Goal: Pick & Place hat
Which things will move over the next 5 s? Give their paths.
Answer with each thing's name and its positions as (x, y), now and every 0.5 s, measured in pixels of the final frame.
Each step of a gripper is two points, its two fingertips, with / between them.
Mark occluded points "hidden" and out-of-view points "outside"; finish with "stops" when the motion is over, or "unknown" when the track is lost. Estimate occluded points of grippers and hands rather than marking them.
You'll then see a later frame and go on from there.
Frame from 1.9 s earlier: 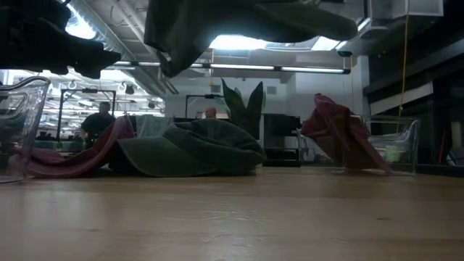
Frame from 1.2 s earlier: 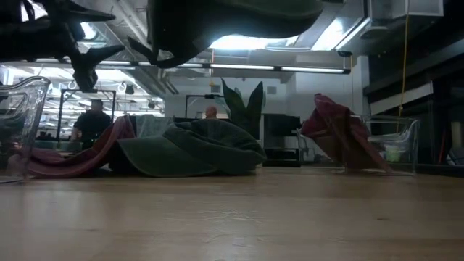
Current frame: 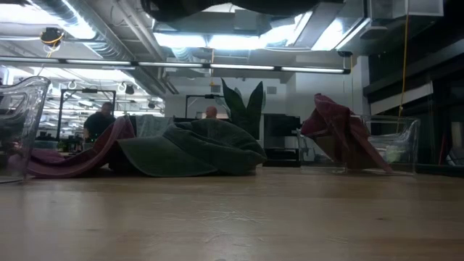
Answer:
green baseball cap: (228, 0) (228, 2) (227, 3) (228, 4) (228, 4) (228, 4) (141, 11) (69, 6) hidden hidden (6, 132)

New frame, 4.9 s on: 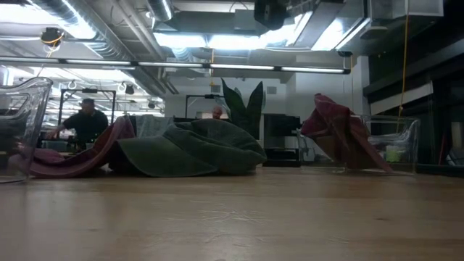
robot's left gripper: outside outside outside outside outside outside (107, 39)/(106, 35) (101, 91)/(107, 92) (95, 119)/(98, 123) (92, 143)/(97, 145) (90, 159)/(95, 163)
robot's right gripper: outside outside outside outside outside outside/(244, 9) outside/(260, 19) outside/(266, 19) stops

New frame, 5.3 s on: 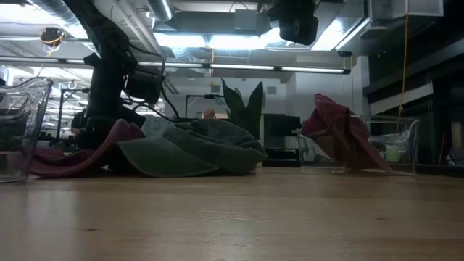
maroon baseball cap: (82, 154) (80, 153) (81, 150) (90, 137) (106, 105) (135, 57) (167, 16) (173, 23) (180, 23) (181, 22) (183, 18)
robot's left gripper: (92, 161)/(95, 165) (95, 164)/(95, 164) (104, 145)/(104, 145) (118, 114)/(118, 114) (126, 87)/(126, 87) (158, 13)/(158, 13) outside outside outside outside outside
robot's right gripper: outside/(266, 21) (265, 2)/(265, 23) (264, 5)/(263, 26) (257, 12)/(258, 30) (238, 6)/(241, 23) outside/(221, 9) outside outside/(187, 6) outside/(189, 7) outside outside

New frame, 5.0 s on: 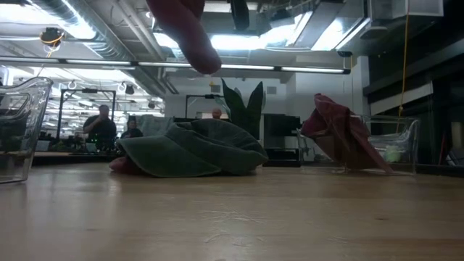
maroon baseball cap: (183, 18) (184, 18) (184, 18) (193, 17) (233, 15) (267, 13) (291, 12) (315, 11) (335, 11) (350, 11) (359, 13)

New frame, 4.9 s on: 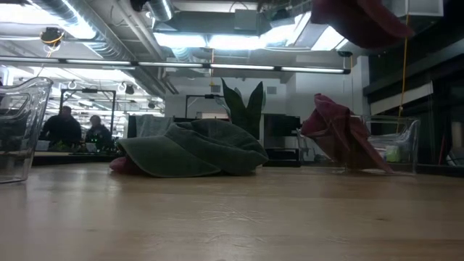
maroon baseball cap: (358, 13) (361, 19) (359, 35) (359, 33) (357, 33) (355, 33) (354, 39) (346, 67) (343, 84) (344, 97) (350, 108)
robot's left gripper: outside outside outside (178, 1)/outside (177, 3)/outside outside outside stops
robot's right gripper: outside outside (340, 15)/(340, 16) (340, 17)/(341, 18) (340, 17)/(341, 17) (340, 16)/(340, 16) (339, 18)/(339, 18) (329, 51)/(329, 51) (326, 63)/(326, 63) (318, 78)/(318, 78) (331, 87)/(331, 88)

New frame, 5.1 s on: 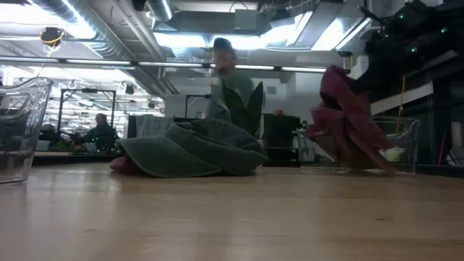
maroon baseball cap: (352, 110) (357, 115) (359, 126) (355, 128) (352, 130) stops
green baseball cap: (194, 149) (194, 149) (194, 149) (194, 149) (194, 149) (194, 149) (194, 149) (194, 149) (194, 151) (192, 146) (189, 138)
robot's left gripper: outside outside outside outside outside outside (203, 20)/(206, 5) (211, 104)/(217, 105) (211, 132)/(218, 138) (213, 155)/(216, 161) (210, 138)/(210, 139)
robot's right gripper: (332, 86)/(332, 86) (342, 86)/(342, 86) (339, 102)/(339, 103) (322, 98)/(323, 104) (322, 73)/(326, 80) (329, 17)/(333, 28) (331, 2)/(331, 17) (322, 9)/(322, 24) (307, 10)/(307, 26) (305, 13)/(305, 29) (303, 12)/(303, 28)

